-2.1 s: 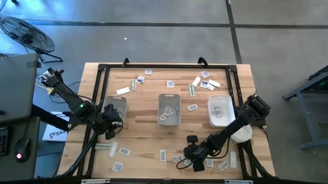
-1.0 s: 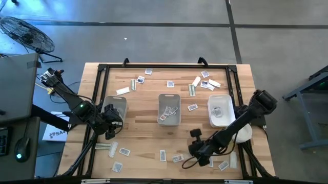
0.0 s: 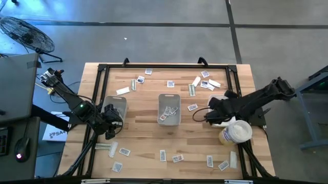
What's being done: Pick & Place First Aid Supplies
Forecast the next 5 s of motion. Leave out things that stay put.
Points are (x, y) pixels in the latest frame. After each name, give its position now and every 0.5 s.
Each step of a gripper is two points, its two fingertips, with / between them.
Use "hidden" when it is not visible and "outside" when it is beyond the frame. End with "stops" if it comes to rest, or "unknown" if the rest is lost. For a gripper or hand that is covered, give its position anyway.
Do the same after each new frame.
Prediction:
robot's right gripper: (222, 104)/(222, 104) (225, 108)/(225, 108) (223, 109)/(224, 106) (206, 101)/(208, 98) (202, 84)/(204, 83) (200, 80)/(202, 79) (201, 80)/(203, 80) (201, 79)/(203, 79) (201, 81)/(203, 81) (202, 81)/(202, 81) (205, 73)/(205, 73)

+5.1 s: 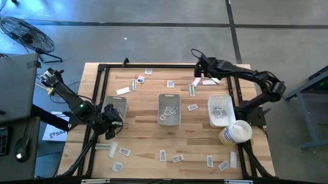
robot's right gripper: (207, 73)/(207, 73) (208, 91)/(208, 91) (215, 108)/(215, 108) (218, 111)/(218, 111) (215, 111)/(217, 110) (203, 95)/(204, 94) (200, 77)/(201, 77) (201, 75)/(204, 75) (198, 73)/(202, 72) (200, 73)/(202, 73) (199, 74)/(199, 74)

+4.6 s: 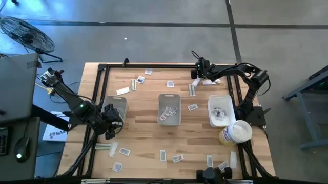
robot's right gripper: (200, 74)/(202, 73) (198, 74)/(198, 74) (199, 70)/(199, 70) (198, 73)/(200, 73) (198, 74)/(199, 74) (198, 76)/(198, 76) (196, 81)/(196, 81) (201, 102)/(201, 102) (216, 113)/(216, 113) (218, 115)/(220, 114) (200, 111)/(202, 110)

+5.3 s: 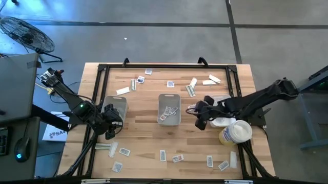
gray-printed ointment sachet: (193, 107) (193, 107) (193, 107) (192, 107) (190, 107) (191, 106) (192, 106) (189, 106) (180, 107) (172, 108) (167, 108)
robot's right gripper: (193, 114)/(194, 112) (191, 112)/(191, 109) (189, 113)/(190, 110) (188, 111)/(189, 108) (188, 110)/(189, 108) (189, 108)/(189, 107) (189, 107)/(189, 107) (189, 106)/(189, 106) (185, 106)/(185, 106) (167, 104)/(167, 104) (167, 110)/(167, 110)

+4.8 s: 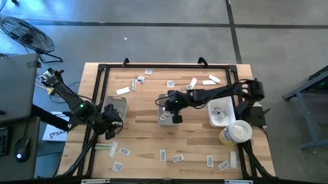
robot's right gripper: (165, 110)/(165, 110) (165, 110)/(165, 108) (159, 121)/(158, 117) (160, 151)/(158, 147) (162, 156)/(161, 153) (161, 154)/(159, 151) (163, 152)/(162, 151) (164, 154)/(163, 152) (166, 152)/(166, 149) (167, 151)/(168, 148) (169, 152)/(170, 149)

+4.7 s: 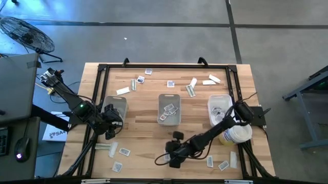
robot's right gripper: (167, 152)/(168, 149) (168, 152)/(169, 149) (165, 156)/(165, 153) (165, 155)/(165, 152) (165, 158)/(165, 155) (163, 156)/(163, 153) (160, 157)/(160, 154) (160, 156)/(160, 153) (161, 152)/(160, 151) (160, 147)/(160, 147) (156, 135)/(156, 135)

